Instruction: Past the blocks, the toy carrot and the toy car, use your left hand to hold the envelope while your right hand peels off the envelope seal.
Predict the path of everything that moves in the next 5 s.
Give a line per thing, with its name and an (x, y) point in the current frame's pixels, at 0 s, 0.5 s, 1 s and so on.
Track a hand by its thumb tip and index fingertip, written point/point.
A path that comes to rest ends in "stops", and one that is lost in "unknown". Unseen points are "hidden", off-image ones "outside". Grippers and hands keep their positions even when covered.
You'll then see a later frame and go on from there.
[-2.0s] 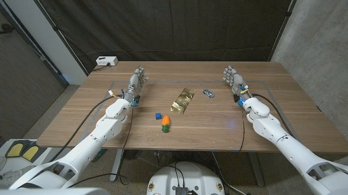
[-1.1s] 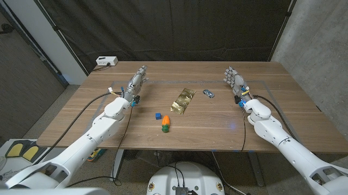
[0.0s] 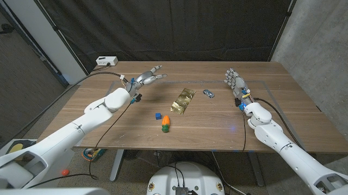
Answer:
left robot hand: (167, 75)/(162, 66) (172, 82)/(169, 69) (174, 89)/(175, 74) (176, 96)/(180, 79) (177, 102)/(182, 83) (176, 105)/(181, 88) (173, 107)/(182, 93) (172, 109)/(182, 96) (173, 108)/(182, 99) (175, 107)/(181, 100) (172, 105)/(176, 100)

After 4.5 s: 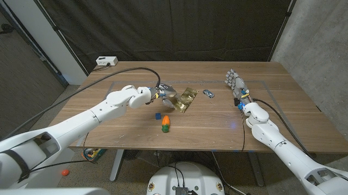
gold foil envelope: (186, 100) (182, 99) (178, 99) (175, 99) (174, 100) (174, 100) (174, 100) (174, 99) (174, 98) (174, 97) (174, 91)
left robot hand: (175, 107)/(181, 100) (172, 105)/(176, 100) (170, 102)/(172, 99) (172, 97)/(173, 94) (175, 98)/(175, 94) (176, 102)/(175, 95) (174, 102)/(176, 96) (172, 101)/(176, 96) (172, 102)/(177, 97) (171, 103)/(174, 98) (168, 96)/(170, 93)

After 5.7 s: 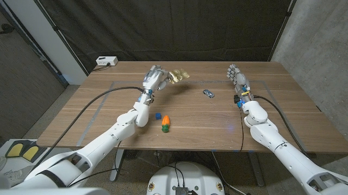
gold foil envelope: (178, 76) (177, 59) (179, 55) (189, 55) (197, 56) (203, 55) (208, 56) (210, 58) (210, 60) stops
left robot hand: (169, 79)/(171, 76) (166, 66)/(171, 64) (169, 63)/(173, 60) (178, 61)/(183, 59) (185, 60)/(191, 59) (190, 60)/(196, 59) (195, 60)/(199, 58) (198, 61)/(202, 59) (200, 62)/(204, 61) stops
right robot hand: (227, 75)/(233, 64) (227, 70)/(230, 61) (226, 61)/(229, 56) (224, 59)/(228, 52) (220, 57)/(224, 50) (216, 57)/(219, 49) (212, 59)/(216, 50) (207, 60)/(212, 51) (203, 60)/(210, 52) (203, 60)/(209, 54) (203, 60)/(209, 56)

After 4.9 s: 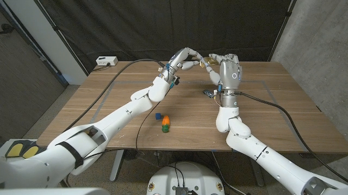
right robot hand: (203, 60)/(209, 55) (205, 62)/(208, 59) (206, 62)/(208, 60) (208, 62)/(208, 60) (210, 61)/(211, 59) (213, 60)/(213, 59) (208, 60)/(212, 60) (205, 60)/(211, 58) (205, 61)/(211, 59) (210, 62)/(212, 61) (214, 62)/(214, 61)

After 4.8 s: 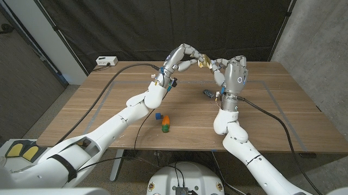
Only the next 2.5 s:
gold foil envelope: (206, 61) (205, 61) (205, 62) (202, 61) (198, 59) (195, 58)
left robot hand: (197, 61)/(202, 58) (196, 61)/(201, 59) (194, 62)/(200, 60) (191, 61)/(197, 59) (186, 60)/(193, 58) (183, 59)/(189, 57)
right robot hand: (213, 63)/(212, 62) (216, 62)/(216, 61) (220, 61)/(219, 59) (221, 59)/(222, 57) (221, 57)/(224, 54) (221, 55)/(226, 51)

